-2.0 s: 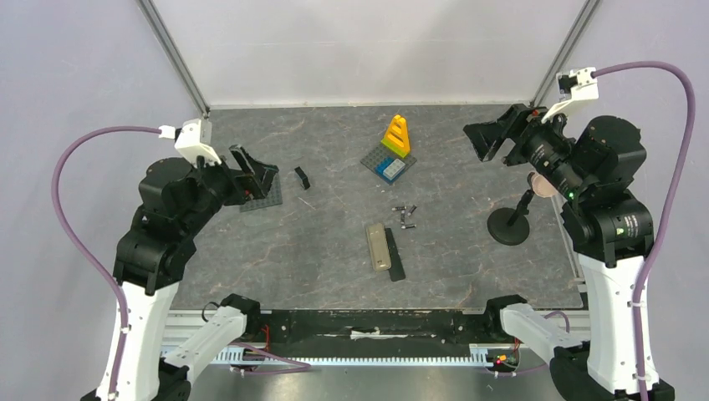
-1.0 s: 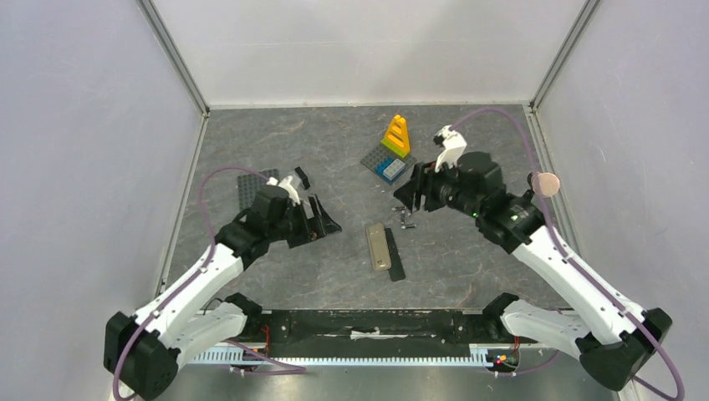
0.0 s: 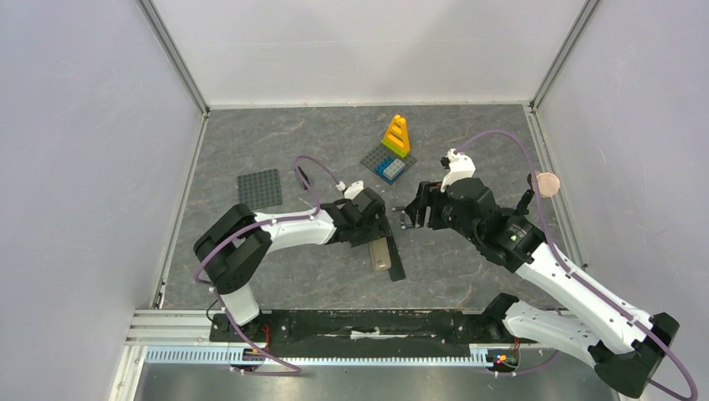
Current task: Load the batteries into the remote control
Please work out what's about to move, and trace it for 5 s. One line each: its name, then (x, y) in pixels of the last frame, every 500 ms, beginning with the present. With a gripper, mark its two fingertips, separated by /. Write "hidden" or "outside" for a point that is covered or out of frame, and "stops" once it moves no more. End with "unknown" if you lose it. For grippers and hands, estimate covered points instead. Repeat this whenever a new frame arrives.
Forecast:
beige remote control: (378, 247) (378, 247) (365, 244) (345, 232) (347, 231) (348, 233) (349, 245) (351, 258) stops
beige battery cover: (379, 255) (379, 255) (367, 251) (349, 238) (351, 236) (353, 237) (354, 248) (359, 261) stops
robot's left gripper: (368, 239)/(390, 232) (370, 239)/(383, 236) (363, 233)/(376, 228) (337, 228)/(346, 218) (341, 231)/(347, 219) (340, 233)/(351, 219) (327, 221)/(340, 225) (340, 244)/(343, 253) (345, 254)/(345, 264) (344, 258)/(343, 270) (343, 263)/(342, 269)
robot's right gripper: (407, 208)/(430, 205) (410, 211)/(433, 208) (393, 227)/(415, 222) (354, 251)/(373, 241) (346, 244)/(352, 241) (350, 243)/(356, 240) (351, 255)/(354, 250) (361, 269)/(363, 263) stops

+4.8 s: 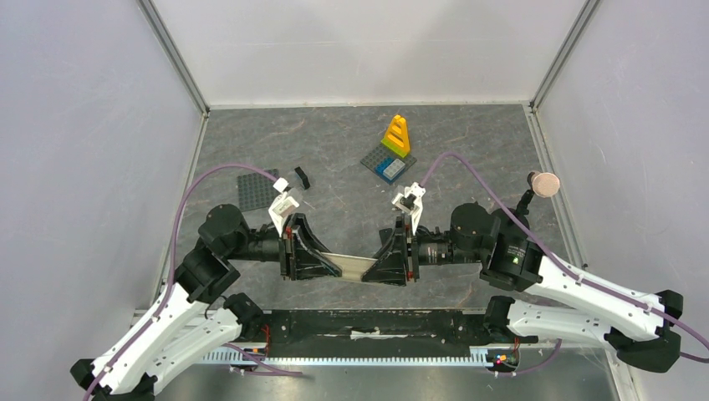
beige battery cover: (359, 268) (360, 255) (346, 261) (347, 269) stops
robot's left gripper: (343, 264)/(343, 269) (346, 253)/(349, 256) (336, 261)/(340, 260) (333, 272)/(337, 270) stops
robot's right gripper: (361, 273)/(362, 268) (360, 245)/(380, 228) (356, 255)/(380, 245) (354, 270)/(363, 266) stops

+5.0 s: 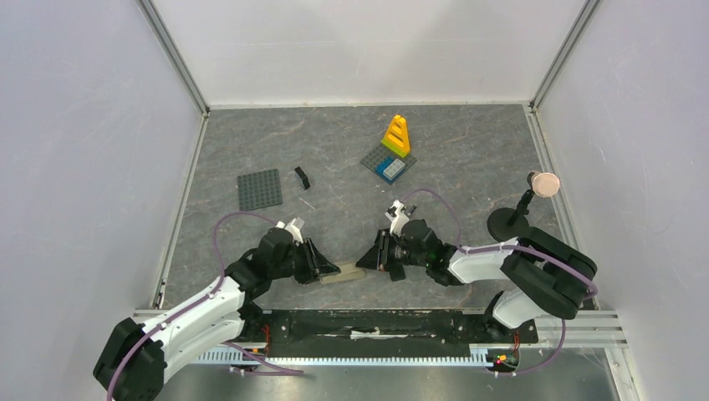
beige remote control: (341, 273) (341, 270) (341, 270) (350, 264) (359, 257) (366, 261) (361, 261) (360, 244) (358, 233) (344, 231) (325, 237)
beige battery cover: (349, 269) (350, 258) hidden hidden (364, 236) (364, 236) (364, 236) hidden hidden hidden (364, 236)
robot's left gripper: (333, 273)/(337, 271) (333, 272)/(337, 269) (333, 270)/(337, 268) (344, 265)/(347, 265) (355, 251)/(357, 254) (359, 258)/(359, 261) (357, 262)/(357, 266) (355, 233)/(358, 246) (353, 206)/(356, 209) (347, 207)/(348, 207) (310, 218)/(314, 217)
robot's right gripper: (355, 265)/(359, 265) (344, 240)/(351, 239) (350, 244)/(366, 239) (361, 266)/(377, 245) (369, 281)/(379, 258) (374, 292)/(373, 269) (363, 281)/(363, 276) (356, 264)/(357, 260) (350, 241)/(350, 239) (347, 241)/(351, 235) (371, 206)/(392, 206)

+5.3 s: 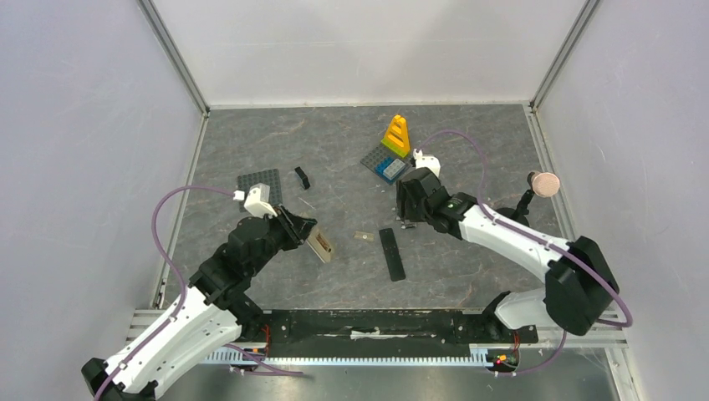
beige remote control: (318, 241) (319, 243) (321, 244) (321, 244) (328, 243) (340, 241) (346, 240) stops
small dark battery: hidden hidden hidden hidden hidden (376, 213) (354, 232) (351, 237) stops
robot's left gripper: (309, 221)/(313, 220) (312, 223)/(316, 221) (314, 223)/(318, 221) (314, 223)/(318, 222) (318, 223)/(322, 222) (337, 221)/(340, 221) (339, 218)/(341, 219) (343, 214)/(345, 213) stops
robot's right gripper: (399, 209)/(419, 209) (403, 213)/(415, 212) (398, 215)/(409, 214) (399, 212)/(402, 212) (398, 206)/(399, 205) (372, 196)/(373, 196) (351, 229)/(351, 228) (348, 223)/(349, 222) (349, 221)/(350, 220) (349, 225)/(350, 224) (350, 230)/(351, 229)

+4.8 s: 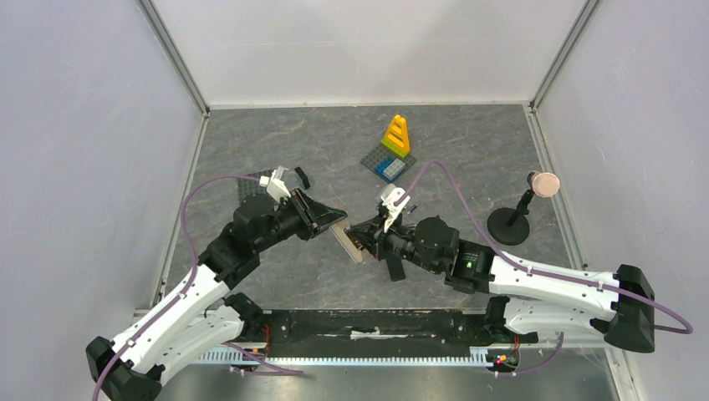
robot's right gripper: (349, 228)/(350, 227) (350, 231)/(351, 230) (348, 231)/(354, 225) (344, 235)/(364, 216) (353, 226)/(381, 223) (357, 227)/(374, 239) (345, 226)/(356, 244) stops

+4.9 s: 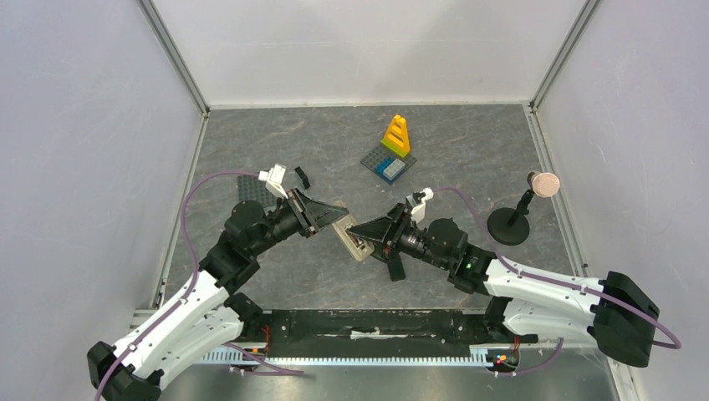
beige remote control: (352, 233) (352, 229) (352, 226) (351, 224) (349, 225) (350, 236) (350, 242) (352, 246) (345, 235) (326, 219) (315, 218)
small dark battery: (357, 238) (356, 235) (355, 231) (354, 228) (353, 231) (353, 239) (355, 245) (358, 249) (352, 236) (334, 218) (323, 217)
robot's left gripper: (345, 211)/(347, 209) (345, 210)/(347, 208) (345, 207)/(347, 206) (344, 201)/(345, 201) (340, 205)/(345, 206) (337, 209)/(345, 215) (342, 221)/(347, 229) (342, 240)/(343, 247) (343, 230)/(345, 233) (312, 217)/(317, 217) (309, 217)/(314, 216)
robot's right gripper: (349, 231)/(352, 241) (349, 226)/(353, 243) (351, 238)/(353, 245) (354, 242)/(354, 242) (353, 243)/(354, 242) (356, 249)/(357, 245) (358, 253)/(359, 250) (365, 261)/(365, 257) (362, 252)/(370, 235) (378, 223)/(398, 211) (395, 220)/(405, 210)

